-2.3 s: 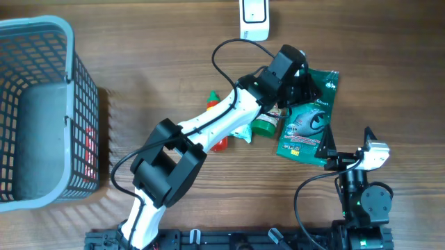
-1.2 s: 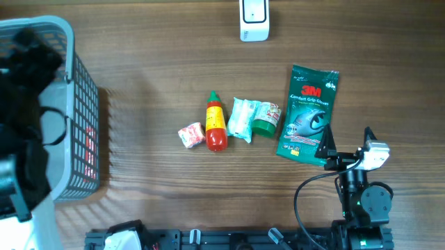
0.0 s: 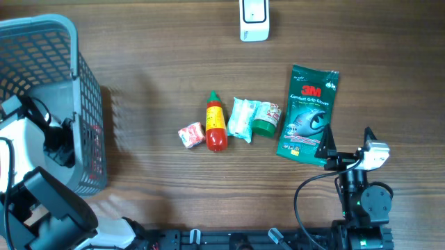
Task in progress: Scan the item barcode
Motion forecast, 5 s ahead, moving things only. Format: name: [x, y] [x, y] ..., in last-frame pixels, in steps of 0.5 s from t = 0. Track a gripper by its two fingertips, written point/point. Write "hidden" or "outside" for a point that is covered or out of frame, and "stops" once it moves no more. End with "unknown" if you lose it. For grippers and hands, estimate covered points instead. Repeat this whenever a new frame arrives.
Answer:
red stick sachet: [95, 150] [97, 149] [98, 149] [98, 149] [97, 150] [95, 151] [84, 164] [89, 168] hidden [66, 119] [113, 69]
robot's left gripper: [84, 156]/[96, 138] [92, 162]/[100, 145] [82, 170]/[89, 158] [98, 149]/[98, 149] [101, 138]/[101, 138] [100, 148]/[100, 148] [54, 158]/[70, 125] [72, 173]/[99, 149] [90, 161]/[90, 161] [28, 103]/[29, 103] [132, 54]/[132, 54]

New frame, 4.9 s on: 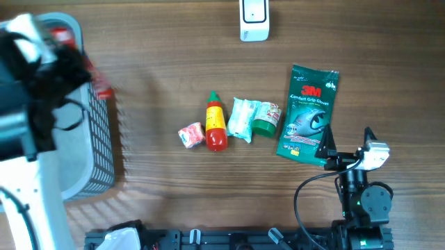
grey plastic basket: [54, 111] [54, 111] [54, 111] [54, 111] [53, 112] [52, 113] [51, 115] [47, 119] stops
red stick sachet: [83, 64] [230, 89] [294, 117] [297, 130] stops
robot's left gripper: [89, 54]/[89, 54] [261, 76]/[261, 76] [301, 119]/[311, 122] [252, 103]/[285, 109] [157, 123]/[199, 130] [117, 174]/[157, 155] [68, 208]/[93, 167] [47, 211]/[72, 167] [62, 197]/[83, 155] [73, 168]/[114, 146] [98, 155]/[141, 150]

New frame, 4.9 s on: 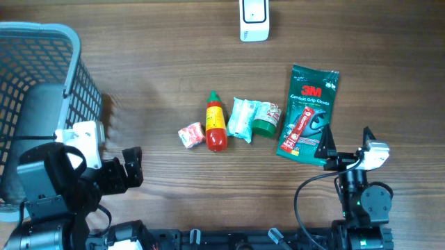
red stick sachet: [297, 130] [297, 130] [297, 130] [297, 130] [297, 130] [296, 134] [284, 125] [277, 107] [297, 83] [279, 37] [265, 6]
green 3M gloves packet: [308, 115] [308, 115] [308, 115] [308, 115] [308, 115] [303, 113] [300, 112] stops
robot's right gripper: [327, 125]/[363, 127] [321, 125]/[326, 132] [301, 117]/[319, 131] [281, 105]/[303, 124] [299, 118]/[316, 132] [298, 125]/[298, 125] [272, 119]/[273, 119] [274, 97]/[274, 98] [305, 73]/[305, 74] [291, 24]/[291, 25] outside

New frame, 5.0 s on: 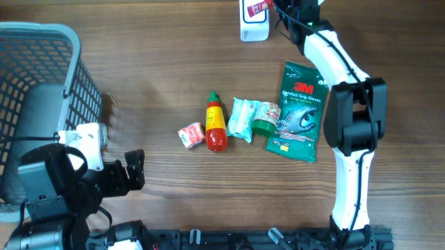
red stick sachet: [265, 6] [311, 31] [434, 87] [441, 131] stops
small jar with green lid: [266, 119] [266, 119] [266, 119] [266, 119] [266, 119] [266, 122] [266, 133] [270, 144] [264, 157] [258, 166] [254, 167]
robot's right gripper: outside [330, 14]/[330, 14] outside outside [284, 90]/[315, 108] [258, 121]/[282, 129] [255, 131]/[275, 139] [258, 144]/[279, 155] [253, 166]/[273, 179] [247, 163]/[264, 178] [242, 153]/[263, 179]

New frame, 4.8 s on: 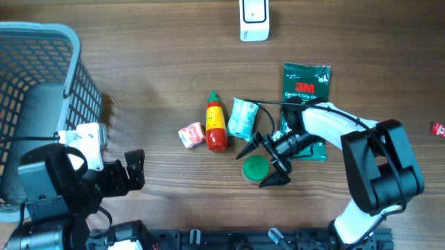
small jar with green lid: [255, 169] [254, 166] [254, 166] [253, 166] [248, 164] [238, 159] [237, 141] [246, 86] [253, 31] [256, 12] [319, 34]
robot's right gripper: [238, 160]/[259, 186] [255, 133]/[283, 156] [254, 135]/[281, 161] [245, 150]/[269, 175] [242, 162]/[257, 178] [222, 151]/[236, 167] [227, 153]/[239, 168] [232, 84]/[249, 88] [242, 22]/[264, 21] outside outside

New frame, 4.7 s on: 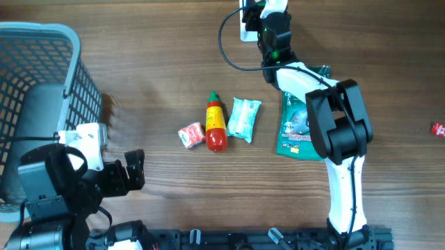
green 3M gloves packet: [304, 112] [304, 112] [304, 112] [304, 112] [304, 112] [304, 112] [289, 120] [259, 113] [245, 116] [248, 110] [248, 110]
small jar with green lid: [257, 7] [361, 52] [425, 83] [430, 93] [436, 104] stops
robot's right gripper: outside [357, 3]/[380, 14] [431, 93]/[443, 112] outside [331, 45]/[363, 65] [282, 108]/[309, 111] [291, 117]/[294, 118] [243, 115]/[243, 115] [236, 113]/[237, 114] [240, 99]/[240, 101] [240, 99]/[240, 100]

